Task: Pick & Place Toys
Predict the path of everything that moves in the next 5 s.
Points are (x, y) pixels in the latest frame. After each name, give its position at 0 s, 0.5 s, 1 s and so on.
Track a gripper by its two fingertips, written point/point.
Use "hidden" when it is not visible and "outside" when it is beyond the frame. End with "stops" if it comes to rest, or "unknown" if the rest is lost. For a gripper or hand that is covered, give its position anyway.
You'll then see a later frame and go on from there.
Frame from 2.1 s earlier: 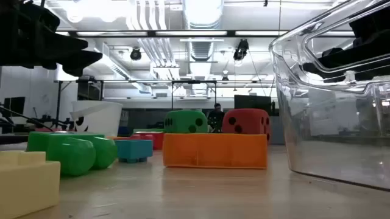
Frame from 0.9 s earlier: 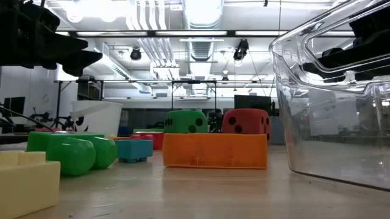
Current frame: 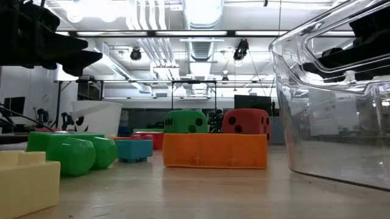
red foam die: (246, 131) (246, 131) (246, 131) (246, 131) (246, 131) (246, 131) (246, 131) (244, 131) (243, 131) (241, 131) (244, 116)
robot's left gripper: (102, 57)/(87, 47) (102, 56)/(87, 46) (102, 60)/(88, 47) (104, 68)/(90, 57) (105, 69)/(94, 58) (105, 67)/(94, 57) stops
robot's right gripper: (325, 61)/(302, 68) (319, 27)/(299, 43) (302, 43)/(295, 61) (293, 61)/(292, 73) (285, 78)/(292, 89) (283, 92)/(288, 99) (268, 99)/(269, 102) (249, 98)/(251, 97) (241, 131)/(245, 119) (245, 129)/(245, 126) (250, 107)/(250, 107)

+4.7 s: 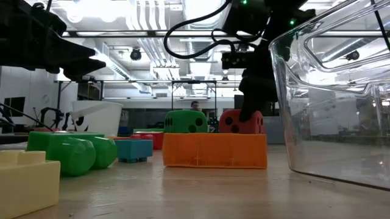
red foam die: (241, 131) (245, 106) (253, 101) (262, 96) (270, 97) (276, 114) (280, 125) (281, 127) stops
robot's left gripper: (106, 64)/(94, 55) (106, 64)/(94, 55) (106, 64)/(94, 55) (106, 61)/(95, 51) (106, 61)/(95, 51) (106, 62)/(95, 52) (106, 63)/(95, 53) (106, 64)/(95, 54) (109, 70)/(100, 58) (139, 75)/(133, 69) (169, 83)/(168, 83)
robot's right gripper: (246, 129)/(246, 126) (252, 84)/(252, 84) (249, 74)/(249, 74) (258, 71)/(258, 71) (277, 82)/(277, 82) (281, 108)/(281, 108) (280, 107)/(281, 105) (267, 91)/(271, 91) (240, 39)/(237, 52) (244, 45)/(239, 56) (261, 52)/(254, 62)

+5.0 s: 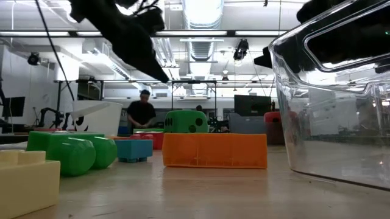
green foam die: (186, 130) (186, 130) (187, 130) (187, 130) (190, 130) (197, 130) (203, 130) (206, 130) (208, 130) (209, 128) (207, 121)
robot's left gripper: (169, 83)/(168, 83) (183, 106)/(185, 113) (182, 120)/(183, 128) (181, 123)/(181, 124) (182, 99)/(182, 99) (185, 78)/(185, 78) (185, 83)/(185, 83) (196, 98)/(196, 111) (207, 116)/(203, 137) (205, 126)/(203, 135) (200, 122)/(199, 129)
robot's right gripper: (261, 52)/(254, 62) (265, 57)/(258, 66) (265, 58)/(258, 66) (265, 58)/(258, 67) (265, 59)/(259, 67) (265, 56)/(258, 65) (265, 55)/(258, 64) (266, 55)/(258, 64) (266, 59)/(259, 67) stops

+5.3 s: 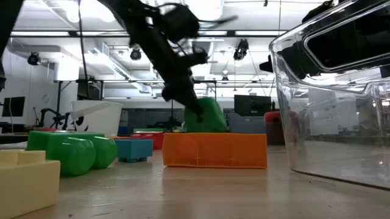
green foam die: (205, 117) (211, 78) (236, 84) (242, 102) (248, 120) (249, 128) stops
clear plastic bin: (339, 99) (339, 99) (339, 99) (339, 99) (339, 99) (339, 99) (339, 99) (339, 99) (339, 99) (343, 99) (352, 97)
robot's left gripper: (199, 107)/(199, 111) (203, 75)/(205, 74) (227, 81)/(231, 81) (235, 95)/(238, 96) (230, 95)/(241, 96) (236, 73)/(246, 70) (197, 57)/(200, 47) (150, 59)/(146, 46) (142, 67)/(134, 55) (133, 56)/(114, 40) (127, 47)/(107, 32)
robot's right gripper: (266, 59)/(259, 68) (270, 25)/(258, 39) (276, 10)/(262, 26) (279, 10)/(264, 27) (279, 11)/(264, 27) (280, 13)/(264, 28) (281, 20)/(266, 34) (242, 36)/(233, 47) (209, 44)/(198, 63) (205, 64)/(191, 91) (213, 121)/(202, 137)

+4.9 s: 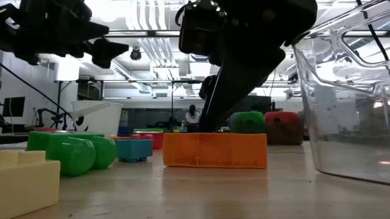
orange building block: (215, 150) (213, 149) (206, 146) (192, 102) (165, 1) hidden (350, 5) (368, 80) (376, 142) (377, 145) (377, 145)
robot's left gripper: (128, 48)/(108, 32) (124, 47)/(109, 34) (127, 50)/(116, 39) (128, 51)/(117, 41) (128, 52)/(117, 42) (125, 64)/(115, 53) (125, 65)/(116, 55) (128, 74)/(122, 67) (133, 84)/(130, 78) (148, 99)/(147, 95) (149, 106)/(144, 114)
robot's right gripper: (212, 116)/(201, 134) (214, 142)/(209, 147) (213, 147)/(212, 146) (197, 107)/(195, 110) outside outside outside/(370, 15) outside outside outside outside

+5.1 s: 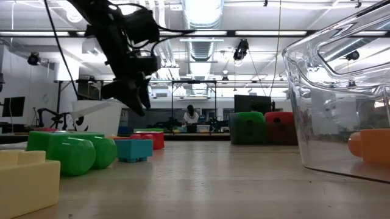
light green building block: (149, 136) (149, 136) (149, 136) (149, 137) (150, 137) (148, 120) (172, 71) (187, 54) (203, 55) (211, 52) (214, 54)
robot's left gripper: (150, 108)/(143, 116) (150, 124)/(141, 131) (151, 125)/(142, 130) (147, 133)/(138, 139) (144, 139)/(137, 143) (147, 120)/(144, 125) (174, 77)/(175, 78) (186, 60)/(192, 57) (206, 60)/(213, 57) (214, 56)/(222, 53) (217, 60)/(224, 58)
robot's right gripper: outside outside outside outside outside outside outside/(250, 8) (221, 11)/(224, 27) (209, 31)/(216, 44) (206, 34)/(214, 46) (198, 42)/(203, 47)

